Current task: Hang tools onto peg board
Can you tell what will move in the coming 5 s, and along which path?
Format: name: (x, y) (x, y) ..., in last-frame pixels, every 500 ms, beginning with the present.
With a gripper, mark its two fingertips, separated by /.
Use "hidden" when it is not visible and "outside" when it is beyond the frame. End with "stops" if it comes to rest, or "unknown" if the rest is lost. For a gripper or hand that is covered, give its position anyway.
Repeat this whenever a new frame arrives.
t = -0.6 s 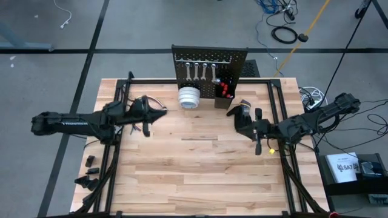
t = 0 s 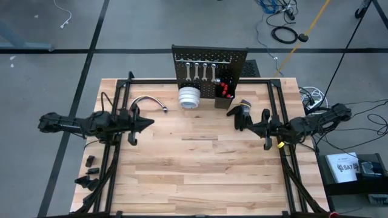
robot's right gripper: (246, 127)/(246, 127) (246, 133)/(246, 133) (243, 135)/(243, 135) stops

